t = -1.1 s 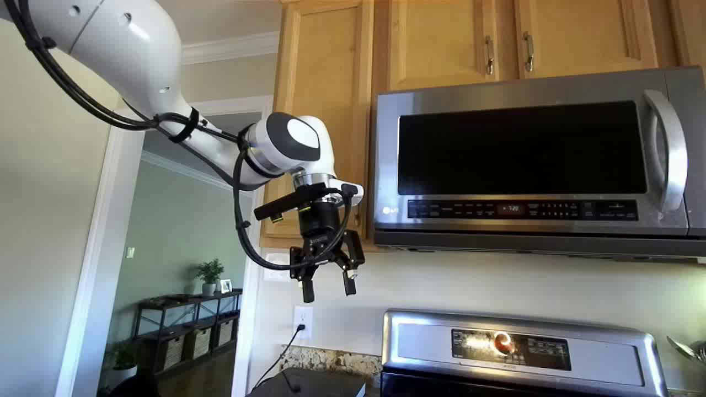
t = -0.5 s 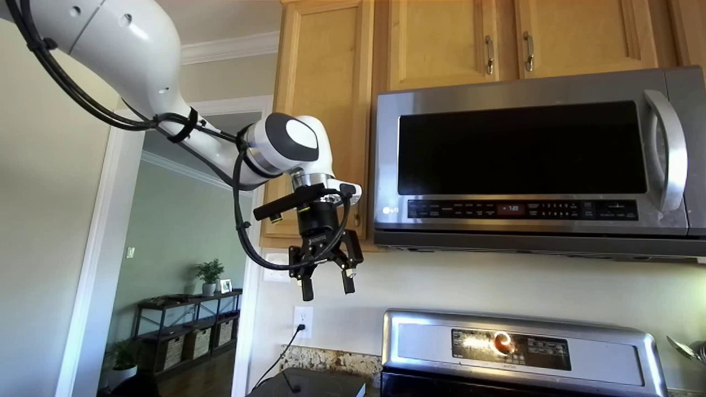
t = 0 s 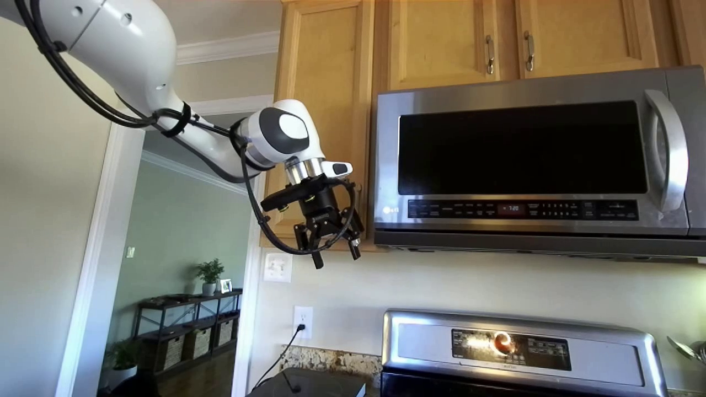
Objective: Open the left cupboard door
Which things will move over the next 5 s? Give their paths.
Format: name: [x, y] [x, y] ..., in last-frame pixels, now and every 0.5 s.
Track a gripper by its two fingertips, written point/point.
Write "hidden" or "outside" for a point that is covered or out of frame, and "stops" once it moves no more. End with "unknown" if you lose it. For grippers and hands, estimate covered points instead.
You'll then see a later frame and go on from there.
black two-finger gripper: [320, 268]/[357, 258] [326, 236]/[360, 226] [327, 233]/[361, 224] [333, 217]/[366, 206] [338, 212]/[368, 202] [342, 211]/[369, 203] [351, 212]/[364, 208] [354, 213]/[361, 211] [349, 213]/[356, 211] [340, 212]/[347, 210] [328, 210]/[335, 207]

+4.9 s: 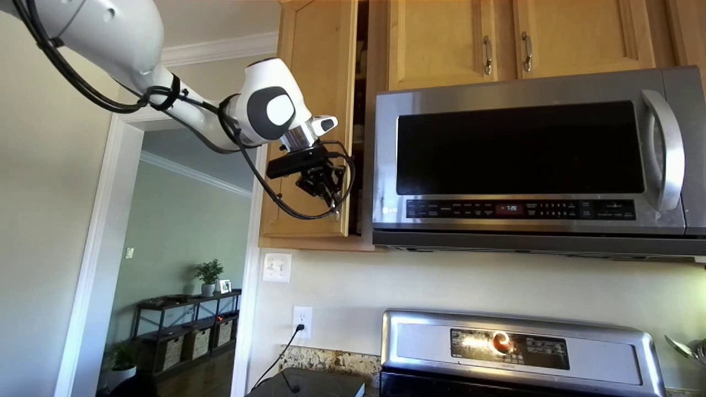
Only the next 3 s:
tall wooden cupboard door: [312, 115] [299, 112] [277, 109] [262, 107] [263, 107] [250, 109] [237, 110]
black two-finger gripper: [332, 211]/[339, 208] [303, 202]/[311, 200] [237, 201]/[261, 196] [189, 201]/[228, 193] [183, 200]/[231, 193] [163, 190]/[215, 185] [144, 180]/[198, 177]

